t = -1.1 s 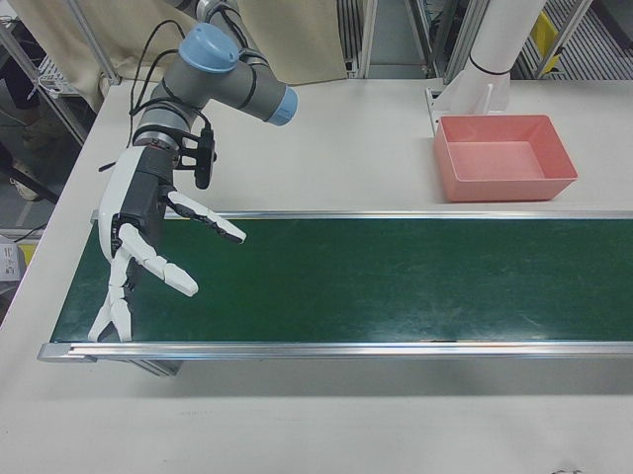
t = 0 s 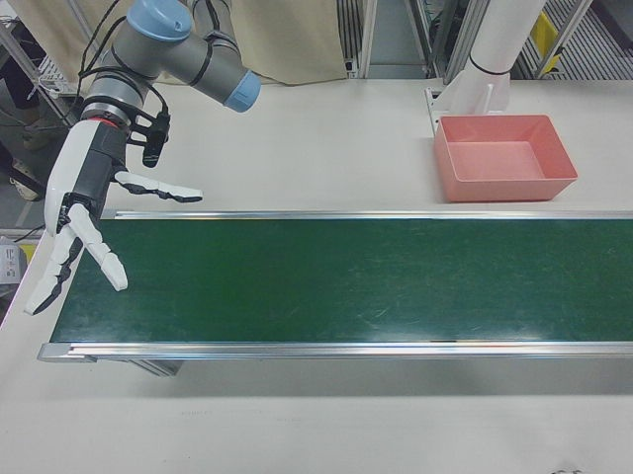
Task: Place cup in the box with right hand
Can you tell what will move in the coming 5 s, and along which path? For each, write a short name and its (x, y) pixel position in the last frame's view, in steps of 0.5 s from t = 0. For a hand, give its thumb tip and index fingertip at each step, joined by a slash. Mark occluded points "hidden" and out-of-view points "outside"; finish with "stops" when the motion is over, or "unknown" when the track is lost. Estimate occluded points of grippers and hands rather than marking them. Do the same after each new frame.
blue plastic cup: hidden hidden hidden hidden (624, 260) (560, 259) (496, 258) (429, 258) (358, 257) (289, 255) (221, 253)
white five-fingered robot hand: (201, 196)/(123, 287) (182, 190)/(109, 271) (190, 188)/(125, 268) (202, 186)/(145, 268) (215, 186)/(167, 270) (235, 199)/(192, 288) (255, 211)/(217, 306) (261, 216)/(224, 311) (250, 216)/(213, 303) (248, 225)/(215, 301) (245, 234)/(217, 299)

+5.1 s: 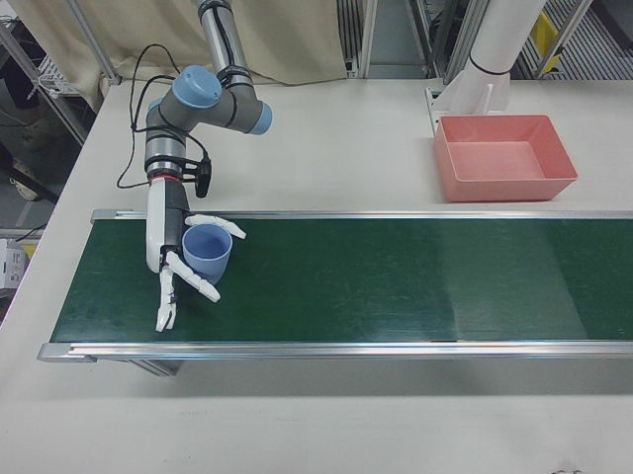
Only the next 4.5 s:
blue plastic cup: (207, 253) (240, 193) (294, 131) (412, 83) (453, 93) (495, 102) (486, 139) (473, 153) (464, 150) (455, 147)
white five-fingered robot hand: (244, 236)/(218, 298) (268, 189)/(262, 228) (313, 138)/(326, 157) (421, 92)/(444, 104) (457, 94)/(481, 109) (493, 97)/(518, 114) (498, 94)/(536, 126) (478, 106)/(516, 147) (450, 128)/(477, 173) (422, 149)/(439, 200)

